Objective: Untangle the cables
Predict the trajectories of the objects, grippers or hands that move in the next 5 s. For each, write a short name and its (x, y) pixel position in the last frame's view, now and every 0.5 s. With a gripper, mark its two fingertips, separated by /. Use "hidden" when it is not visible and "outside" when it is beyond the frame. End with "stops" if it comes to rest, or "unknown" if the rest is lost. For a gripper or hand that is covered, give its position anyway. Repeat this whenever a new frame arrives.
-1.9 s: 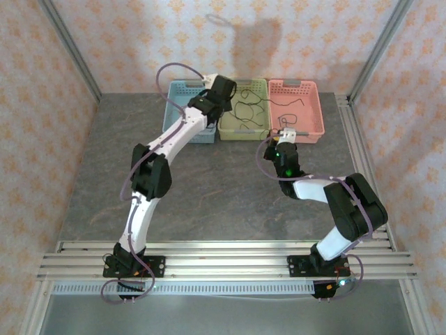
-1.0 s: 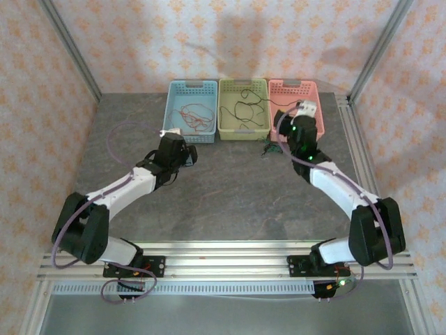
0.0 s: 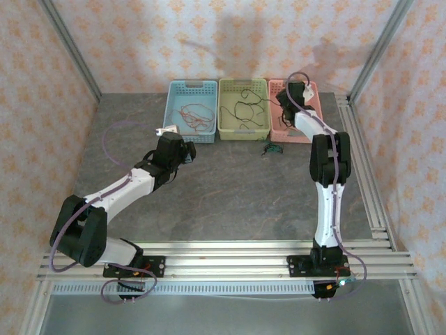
long black cable: (255, 105) (254, 105) (252, 104) (249, 104) (245, 106) stops
robot's right gripper: (283, 95)/(291, 105) (283, 97)/(283, 98) (281, 82)/(281, 82) (273, 81)/(273, 81) (248, 90)/(255, 92) (245, 89)/(256, 92) (263, 106)/(273, 109) (268, 142)/(278, 144) (268, 144)/(279, 146) (262, 149)/(267, 150) (245, 159)/(250, 159)

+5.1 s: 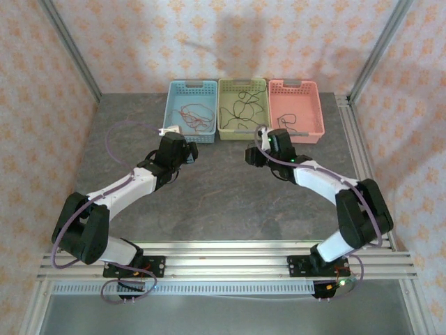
green cable: hidden (259, 148) (254, 151) (240, 157) (224, 167) (227, 167) (228, 167) (229, 167) (227, 162) (224, 154) (224, 158)
thin kinked black cable: hidden (263, 151) (255, 153) (240, 160) (226, 170) (229, 169) (229, 169) (229, 169) (227, 164) (225, 157) (225, 162)
robot's left gripper: (180, 149)/(192, 146) (180, 148)/(192, 146) (180, 148)/(192, 146) (180, 149)/(192, 146) (184, 148)/(197, 145) (206, 151)/(219, 150) (213, 168)/(225, 165) (216, 167)/(224, 164) (219, 165)/(222, 164) (215, 150)/(215, 150) (216, 151)/(216, 151)
robot's right gripper: (248, 154)/(256, 153) (265, 153)/(277, 155) (264, 152)/(264, 152) (244, 164)/(244, 164) (236, 167)/(240, 165) (245, 162)/(251, 160) (246, 161)/(253, 159) (247, 161)/(253, 159) (247, 161)/(253, 159) (250, 159)/(258, 157) (240, 159)/(251, 153)

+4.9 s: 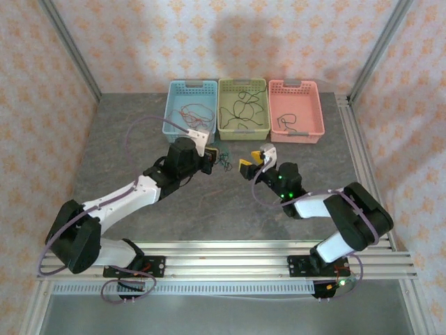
green cable: (223, 157) (227, 163) (230, 164) (232, 164) (235, 159) (243, 155) (262, 152) (274, 150) (289, 131) (296, 94) (296, 97)
thin kinked black cable: (224, 161) (229, 167) (231, 169) (233, 170) (237, 163) (233, 160) (226, 170) (224, 177) stops
robot's left gripper: (215, 150)/(215, 150) (222, 154)/(222, 154) (224, 157)/(224, 157) (225, 158)/(225, 158) (223, 158)/(223, 158) (206, 157)/(206, 157) (194, 157)/(194, 157) (179, 154)/(179, 154) (181, 156)/(188, 156) stops
robot's right gripper: (241, 160)/(252, 154) (233, 156)/(243, 149) (231, 158)/(236, 153) (235, 158)/(235, 158) (243, 154)/(243, 154) (265, 144)/(265, 144) (273, 142)/(273, 142) (287, 146)/(287, 146) (291, 131)/(291, 131) (329, 93)/(329, 93) (310, 95)/(321, 101)

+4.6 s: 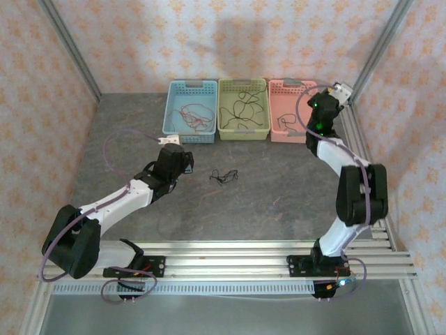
green cable: (298, 86) (295, 100) (293, 114) (292, 116) stops
thin kinked black cable: (224, 177) (224, 177) (224, 177) (223, 177) (222, 177) (222, 169) (227, 163) (231, 160) (233, 160) (233, 159) (231, 157)
robot's left gripper: (179, 156)/(188, 155) (179, 156)/(188, 155) (177, 155)/(188, 153) (174, 155)/(186, 153) (174, 155)/(186, 153) (181, 158)/(196, 157) (202, 150)/(216, 149) (209, 163)/(219, 162) (217, 162)/(228, 162) (222, 165)/(222, 165) (208, 152)/(208, 152)
robot's right gripper: (330, 91)/(330, 91) (311, 96)/(322, 103) (258, 122)/(269, 123) (225, 178)/(231, 170) (225, 176)/(225, 176) (232, 162)/(232, 162) (238, 152)/(238, 152) (243, 152)/(243, 152) (246, 150)/(246, 150) stops

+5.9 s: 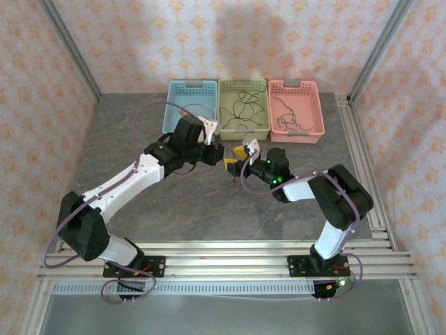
thin kinked black cable: (232, 165) (228, 159) (217, 151) (179, 178) (208, 165) (210, 142) (212, 162) (213, 159) (217, 150) (216, 167) (207, 183)
robot's left gripper: (224, 151)/(224, 151) (227, 142)/(227, 142) (199, 115)/(199, 115) (173, 108)/(173, 108) (186, 106)/(186, 106) (202, 94)/(202, 94) (209, 95)/(209, 95) (213, 88)/(213, 88) (211, 89)/(211, 89) (202, 121)/(203, 121) (208, 161)/(208, 161)
robot's right gripper: (225, 160)/(234, 151) (224, 160)/(228, 156) (223, 164)/(228, 159) (223, 165)/(229, 159) (214, 174)/(221, 163) (210, 178)/(216, 167) (209, 177)/(215, 166) (210, 178)/(215, 169) (220, 166)/(228, 157) (249, 142)/(262, 139) (221, 162)/(232, 154)

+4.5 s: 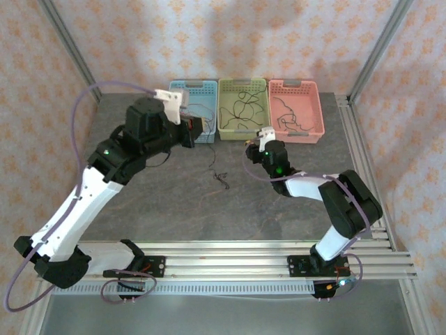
thin kinked black cable: (216, 167) (207, 183) (206, 185) (205, 188) (210, 178) (235, 121) (241, 108) stops
robot's left gripper: (202, 120)/(203, 120) (208, 160)/(208, 161) (196, 159)/(213, 159) (178, 158)/(195, 157) (172, 162)/(189, 160) (154, 158)/(172, 155) (137, 157)/(156, 151) (127, 159)/(146, 154) (127, 161)/(143, 158) (134, 156)/(158, 153) (135, 155)/(159, 154)
robot's right gripper: (249, 142)/(262, 139) (222, 162)/(233, 154) (216, 171)/(225, 160) (204, 183)/(212, 172) (212, 180)/(212, 180) (229, 112)/(229, 112) (235, 96)/(250, 95) (273, 135)/(291, 135) (304, 159)/(321, 163) (308, 151)/(329, 158) (307, 151)/(330, 159)

